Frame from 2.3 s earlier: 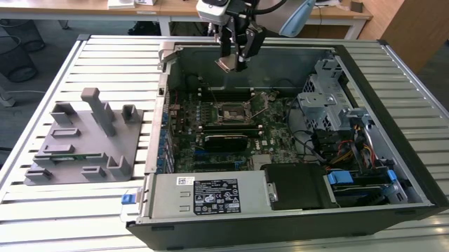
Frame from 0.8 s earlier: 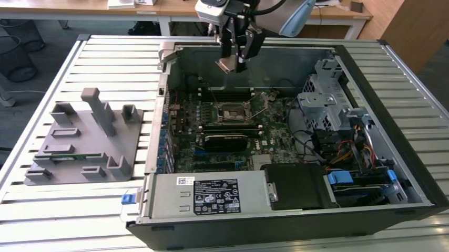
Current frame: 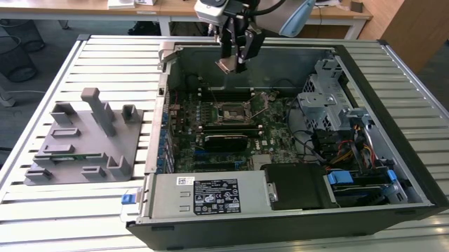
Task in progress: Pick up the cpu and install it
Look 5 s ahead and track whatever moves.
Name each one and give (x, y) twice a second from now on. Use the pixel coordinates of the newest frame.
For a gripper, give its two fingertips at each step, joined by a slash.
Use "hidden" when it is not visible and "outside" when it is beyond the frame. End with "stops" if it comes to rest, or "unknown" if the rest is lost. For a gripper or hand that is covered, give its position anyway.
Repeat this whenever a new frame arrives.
square silver CPU chip: (230, 64) (230, 64) (230, 64) (230, 65) (230, 65) (230, 67) (229, 69) (229, 71) (229, 72) (229, 75) (229, 78)
gripper: (238, 75)/(227, 63) (237, 75)/(227, 64) (236, 76)/(227, 64) (236, 76)/(227, 64) (236, 77)/(227, 65) (236, 78)/(227, 66) (235, 80)/(227, 67) (234, 82)/(227, 69) (234, 85)/(228, 72) (233, 88)/(228, 75) (232, 90)/(228, 78)

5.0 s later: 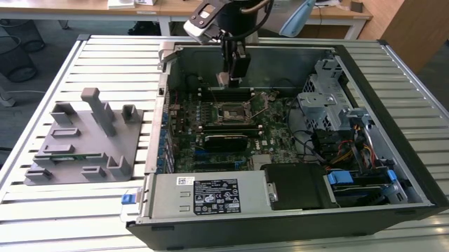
square silver CPU chip: (229, 78) (229, 80) (231, 82) (233, 83) (233, 85) (234, 86) (234, 87) (234, 87) (234, 87) stops
gripper: (232, 90)/(228, 78) (233, 92)/(229, 79) (234, 94)/(230, 81) (236, 95)/(232, 82) (236, 96)/(232, 84) (236, 98)/(233, 85) (235, 98)/(232, 86) stops

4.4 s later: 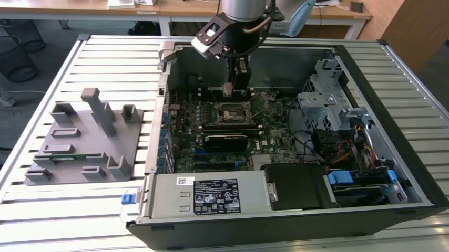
square silver CPU chip: (234, 89) (234, 90) (234, 92) (234, 92) (234, 93) (233, 95) (233, 96) (233, 97) stops
gripper: (235, 100)/(232, 88) (235, 102)/(232, 89) (235, 103)/(232, 90) (235, 103)/(232, 91) (235, 105)/(232, 92) (235, 106)/(232, 94) (235, 107)/(232, 95) stops

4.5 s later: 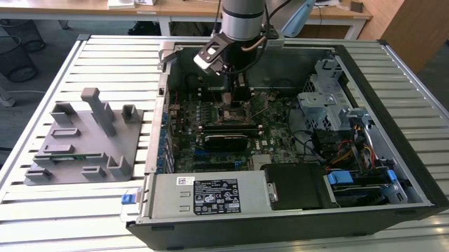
square silver CPU chip: (233, 99) (233, 100) (233, 102) (232, 103) (232, 105) (232, 106) (232, 107) (232, 107) stops
gripper: (234, 109)/(231, 97) (234, 110)/(231, 98) (234, 112)/(231, 100) (234, 114)/(231, 102) (234, 115)/(231, 103) (233, 117)/(231, 105) (233, 118)/(231, 106) stops

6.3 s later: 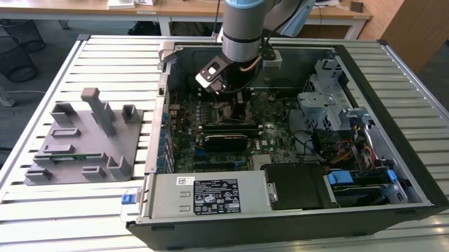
gripper: (234, 122)/(232, 110) (234, 122)/(232, 110) (234, 123)/(232, 111) (234, 123)/(232, 111) (234, 124)/(232, 110) (234, 123)/(232, 109) (235, 121)/(232, 108) (234, 119)/(233, 109) (234, 117)/(233, 111) (234, 114)/(234, 113) (234, 113)/(234, 113)

